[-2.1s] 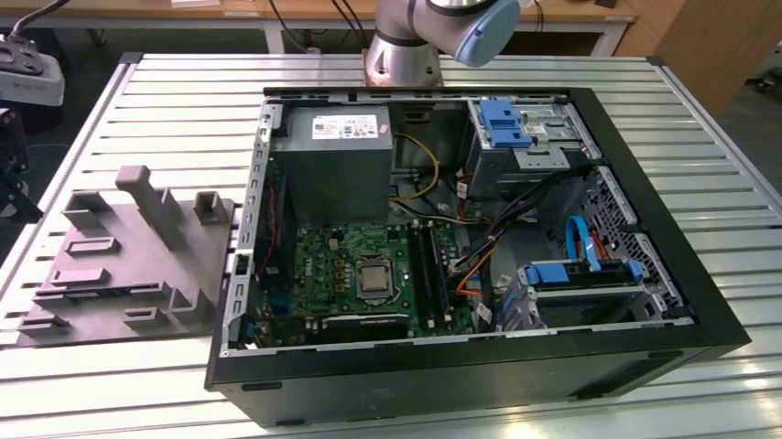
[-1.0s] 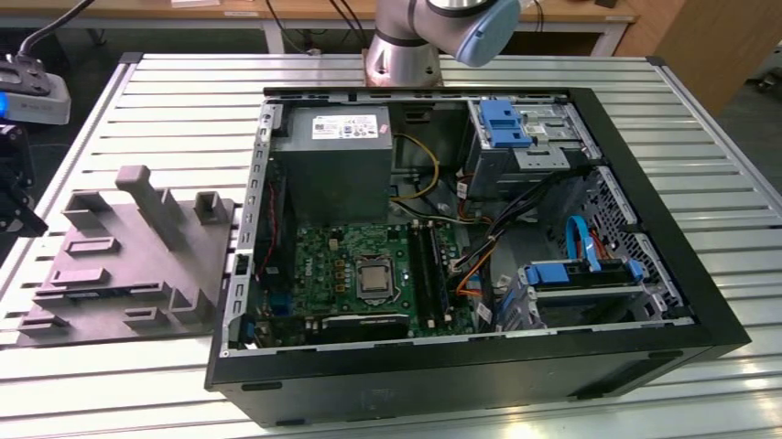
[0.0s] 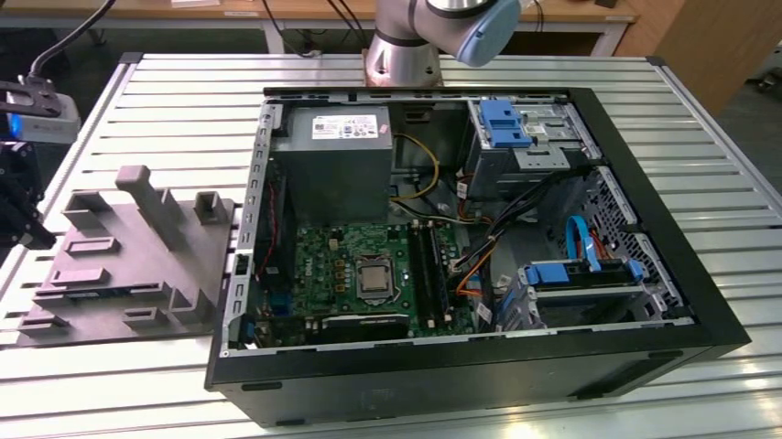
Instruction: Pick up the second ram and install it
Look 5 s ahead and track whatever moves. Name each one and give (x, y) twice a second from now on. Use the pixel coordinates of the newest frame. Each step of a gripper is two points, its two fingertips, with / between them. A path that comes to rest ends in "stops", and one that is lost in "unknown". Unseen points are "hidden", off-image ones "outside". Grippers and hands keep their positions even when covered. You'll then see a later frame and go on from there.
gripper: (53, 257)/(53, 257) (57, 262)/(57, 262) (60, 265)/(60, 265) (64, 267)/(64, 267) (67, 270)/(67, 270) (70, 274)/(70, 274) (73, 276)/(73, 277) (77, 280)/(77, 280) (80, 282)/(80, 283) (86, 284)/(85, 285) (90, 287)/(90, 287)

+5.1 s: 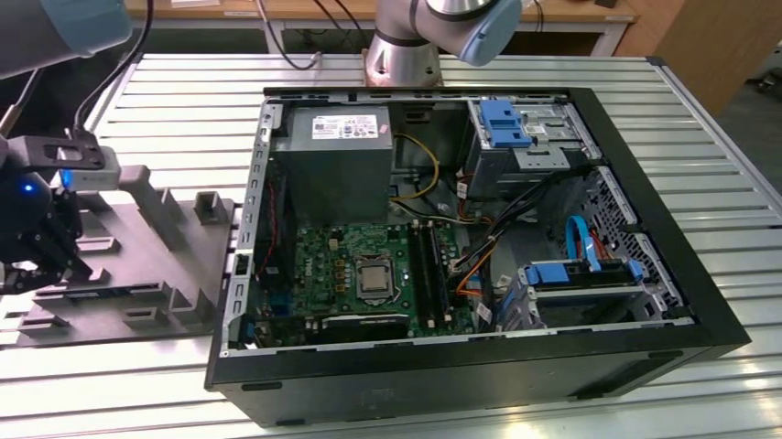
gripper: (90, 288)/(90, 288) (94, 291)/(94, 291) (95, 292)/(95, 292) (97, 293)/(97, 294) (99, 294)/(99, 295) (99, 295)/(99, 295) (99, 295)/(99, 295) (101, 290)/(97, 300) (103, 288)/(97, 304) stops

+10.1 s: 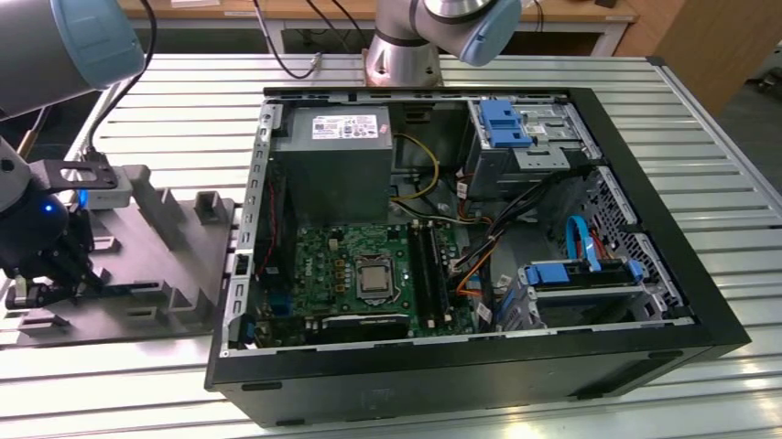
RAM stick: (99, 291) (99, 291) (99, 291) (99, 291) (98, 290) (97, 289) (95, 287) (92, 283) (83, 276) (72, 265) (59, 253)
gripper: (103, 299)/(102, 301) (102, 299)/(102, 300) (102, 299)/(102, 300) (102, 300)/(102, 301) (101, 298)/(101, 300) (100, 297)/(99, 298) (99, 297)/(99, 298) (93, 292)/(93, 293) (84, 285)/(84, 286) (73, 276)/(73, 277) (60, 265)/(60, 267)

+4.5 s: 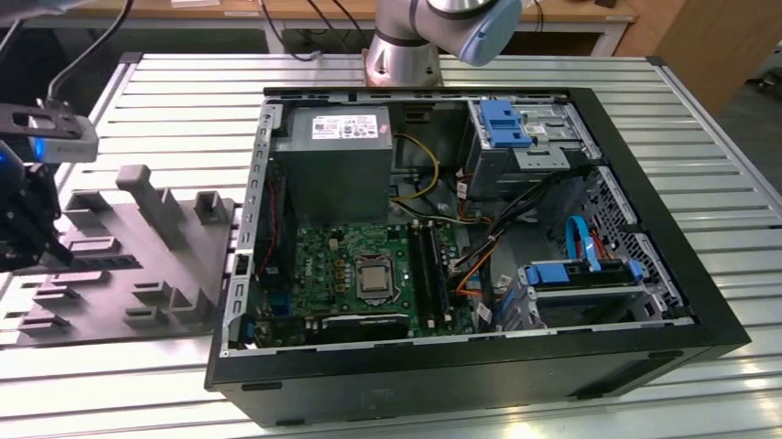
RAM stick: (72, 265) (59, 253) (46, 241) (34, 227) (21, 212) (10, 200) (7, 196) (3, 191) (0, 187) (2, 186) (13, 186)
gripper: (73, 276)/(73, 277) (60, 265)/(60, 267) (46, 254)/(46, 255) (31, 242)/(30, 243) (14, 228)/(13, 229) outside outside outside outside outside (3, 199)/(2, 200)

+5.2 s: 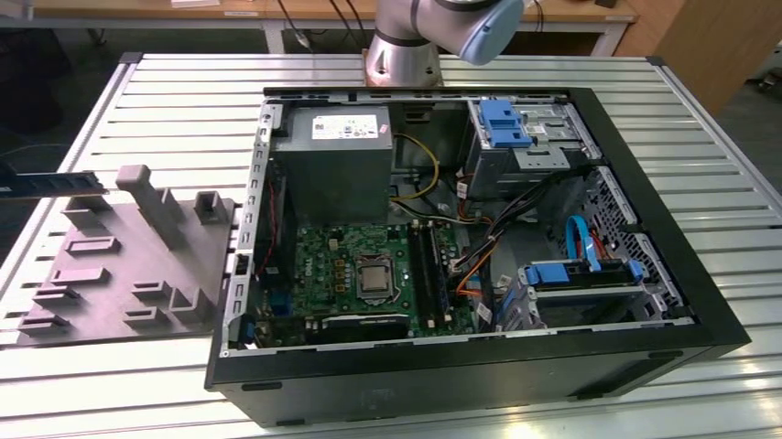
RAM stick: (17, 185) (28, 185) (38, 185) (46, 184) (53, 184) (59, 184) (67, 184) (77, 183) (87, 183) (100, 182) (108, 182)
gripper: (9, 199)/(8, 200) (23, 198)/(22, 199) (36, 197)/(35, 199) (42, 197)/(42, 198) (46, 196)/(46, 197) (52, 196)/(51, 197) (60, 195)/(60, 196) (72, 195)/(71, 196) (84, 194)/(83, 195) (97, 193)/(96, 195) (110, 193)/(109, 194)

